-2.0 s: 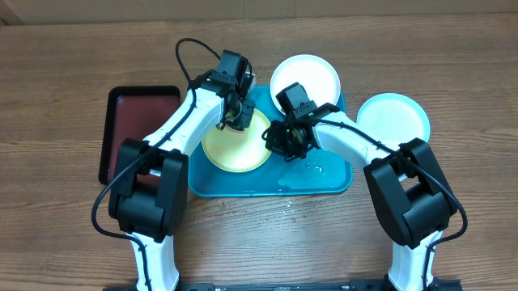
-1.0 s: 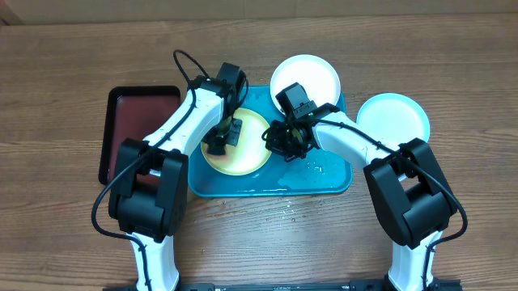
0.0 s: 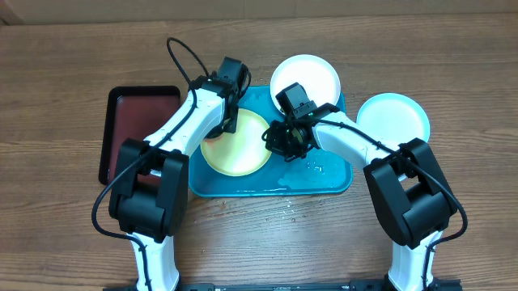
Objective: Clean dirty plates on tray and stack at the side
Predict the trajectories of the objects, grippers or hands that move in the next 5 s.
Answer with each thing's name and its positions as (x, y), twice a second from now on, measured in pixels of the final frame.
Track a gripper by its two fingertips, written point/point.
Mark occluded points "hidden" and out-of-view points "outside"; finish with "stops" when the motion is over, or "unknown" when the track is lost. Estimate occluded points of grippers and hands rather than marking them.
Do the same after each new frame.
yellow plate: (236, 142) (236, 144) (266, 142) (289, 131) (300, 111) (299, 113) (303, 108) (326, 106) (373, 107) (395, 125) (393, 125)
green and pink sponge: (216, 129) (232, 129) (226, 103) (221, 92) (221, 99) stops
robot's left gripper: (209, 126)/(209, 126) (234, 122)/(234, 122) (221, 73)/(221, 73) (220, 94)/(221, 94) stops
robot's right gripper: (272, 149)/(272, 149) (273, 154)/(273, 154) (300, 157)/(300, 157) (332, 140)/(332, 140) (337, 122)/(337, 122) (334, 127)/(334, 127) (340, 129)/(340, 129) (357, 121)/(357, 121) (393, 122)/(393, 122) (420, 152)/(420, 152) (406, 138)/(415, 146)

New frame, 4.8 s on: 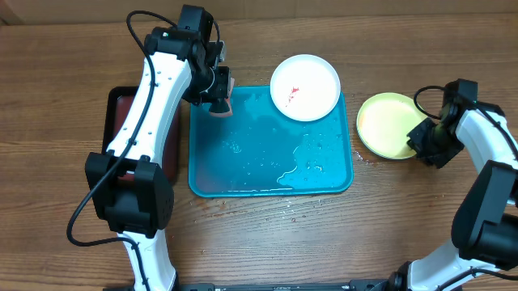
white plate: (305, 87) (305, 87) (306, 88) (300, 102) (287, 123) (281, 126) (276, 128) (269, 126) (262, 129) stops
green and pink sponge: (221, 99) (221, 98) (221, 97) (221, 97) (221, 97) (221, 96) (222, 96) (228, 99) (241, 113) (247, 129) (253, 130)
robot's left gripper: (221, 98)/(221, 98) (220, 97)/(221, 97) (220, 96)/(220, 96) (220, 96)/(220, 96) (220, 96)/(220, 96) (220, 95)/(220, 95) (220, 95)/(221, 95) (222, 95)/(222, 95) (242, 112)/(243, 112) (243, 126)/(243, 126) (250, 124)/(250, 124)
robot's right gripper: (411, 150)/(418, 157) (376, 105)/(384, 111) (333, 109)/(342, 114) (330, 119)/(332, 120) (299, 150)/(307, 152) (308, 124)/(323, 124) (309, 131)/(312, 132) (300, 137)/(301, 137) (296, 138)/(296, 138) stops

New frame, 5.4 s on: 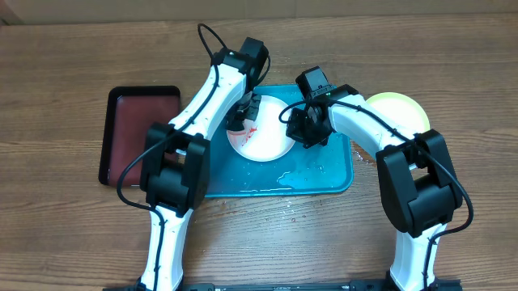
green and pink sponge: (238, 122) (243, 136) (253, 127) (246, 126) (255, 132) (261, 118) (252, 124) (263, 136) (243, 117) (258, 143) (260, 118)
robot's left gripper: (236, 118)/(236, 118) (247, 134)/(247, 134) (267, 124)/(267, 124) (235, 120)/(235, 120) (263, 136)/(263, 136) (261, 111)/(261, 111) (240, 122)/(241, 122) (266, 134)/(267, 134) (238, 114)/(238, 114) (263, 141)/(263, 141) (254, 106)/(254, 106)

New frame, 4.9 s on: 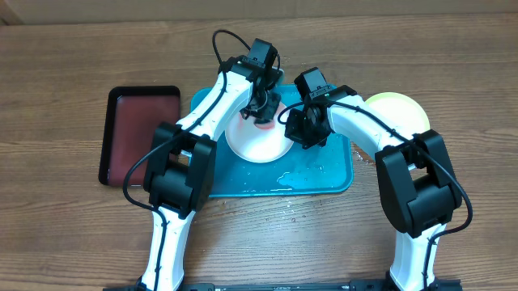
white plate: (260, 130) (259, 132) (257, 133) (266, 122) (276, 112) (296, 92) (316, 83) (302, 99) (266, 131) (319, 129) (372, 127)
green and pink sponge: (266, 116) (236, 129) (234, 133) (232, 112) (230, 91) (229, 82) stops
robot's left gripper: (262, 110)/(262, 110) (229, 129)/(230, 129) (233, 130)/(233, 130) (227, 81)/(227, 81) (228, 77)/(228, 77) stops
robot's right gripper: (294, 139)/(294, 139) (294, 139)/(294, 139) (292, 141)/(292, 141) (296, 147)/(296, 147) (321, 112)/(321, 112) (341, 103)/(341, 103) (352, 97)/(352, 97) (344, 117)/(344, 117) (312, 131)/(312, 131) (418, 127)/(418, 127) (421, 150)/(421, 151)

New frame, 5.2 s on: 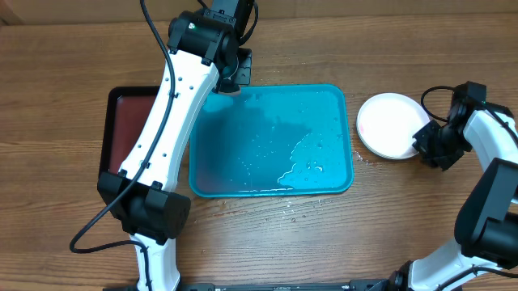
green and pink sponge: (229, 81) (216, 82) (165, 100) (158, 113) (152, 126) (146, 135) stops
robot's left gripper: (228, 75)/(228, 75) (213, 77)/(213, 77) (159, 95)/(159, 95) (133, 114)/(133, 114) (145, 136)/(146, 136) (123, 130)/(161, 129) (98, 38)/(151, 36) (109, 41)/(160, 40) stops
robot's right gripper: (414, 153)/(421, 160) (406, 137)/(418, 148) (402, 118)/(421, 132) (401, 119)/(421, 133) (400, 120)/(421, 134) (400, 120)/(421, 134) (397, 116)/(430, 138) (447, 83)/(494, 101) (424, 132)/(471, 149) (423, 135)/(473, 143) (388, 153)/(430, 152)

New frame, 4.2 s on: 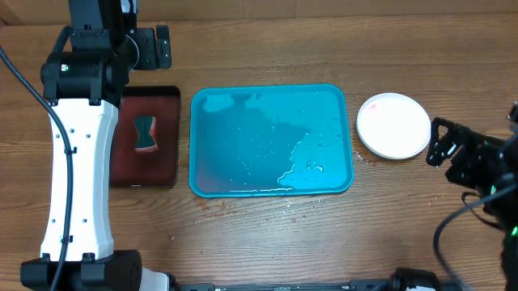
robot's left gripper: (110, 41)/(161, 40) (110, 42)/(161, 41) (110, 42)/(161, 41) (110, 42)/(161, 41) (110, 42)/(161, 41) (107, 44)/(160, 43) (71, 76)/(139, 80) (129, 136)/(181, 144) (145, 161)/(192, 169) (150, 167)/(195, 175) (150, 167)/(195, 175)
robot's right gripper: (436, 124)/(487, 139) (402, 142)/(447, 146) (383, 157)/(425, 156) (373, 164)/(412, 162) stops

